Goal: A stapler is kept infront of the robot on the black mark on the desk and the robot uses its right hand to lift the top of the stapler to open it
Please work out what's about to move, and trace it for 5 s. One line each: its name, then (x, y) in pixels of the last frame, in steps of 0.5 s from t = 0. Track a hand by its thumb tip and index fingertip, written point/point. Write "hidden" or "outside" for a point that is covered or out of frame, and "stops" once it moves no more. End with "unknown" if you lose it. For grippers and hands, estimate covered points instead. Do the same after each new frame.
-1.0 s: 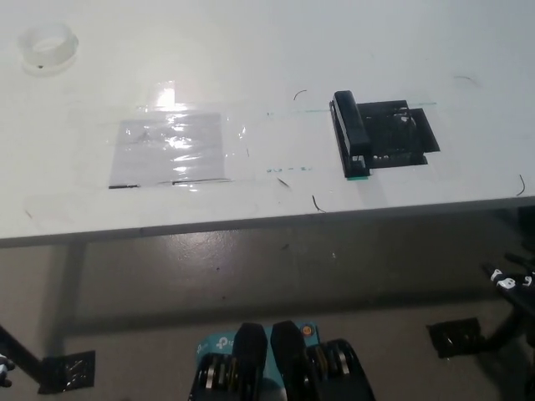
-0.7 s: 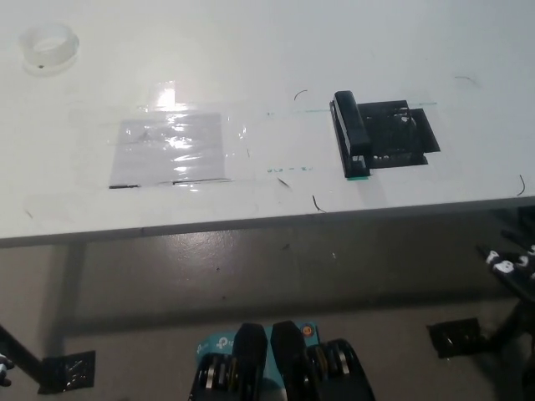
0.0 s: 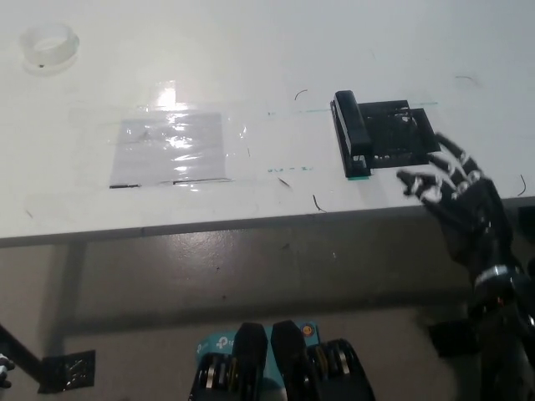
black stapler: (351, 134) (351, 134) (351, 134) (351, 134) (351, 134) (349, 133) (347, 131) (345, 116) (343, 108) (347, 99) (350, 102)
right robot hand: (399, 174)/(437, 136) (391, 163)/(413, 140) (365, 164)/(388, 159) (373, 166)/(393, 166) (373, 162)/(393, 168) (360, 135)/(383, 150) (357, 94)/(377, 114) (344, 42)/(370, 63) (333, 22)/(362, 45) (342, 2)/(372, 21) (351, 11)/(380, 28)
left robot hand: (13, 366)/(9, 384) (14, 368)/(11, 385) (14, 354)/(11, 383) (22, 345)/(11, 377) (27, 342)/(12, 375) (26, 348)/(11, 380) (22, 361)/(10, 390) (23, 365)/(10, 396) (22, 369)/(9, 398) stops

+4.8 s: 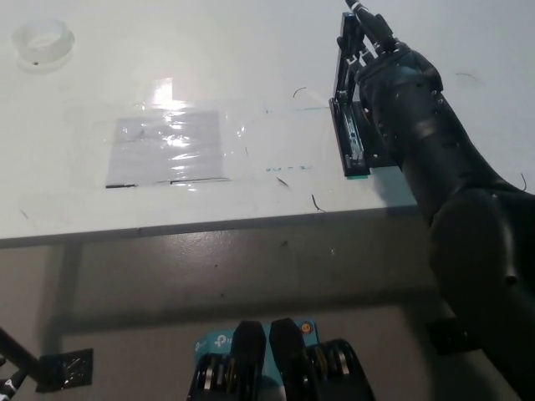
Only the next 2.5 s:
black stapler: (350, 97) (351, 107) (353, 120) (355, 132) stops
right robot hand: (348, 0)/(378, 15) (354, 24)/(383, 44) (364, 59)/(392, 81) (378, 114)/(402, 130) (388, 157)/(411, 165) (399, 169)/(427, 180)

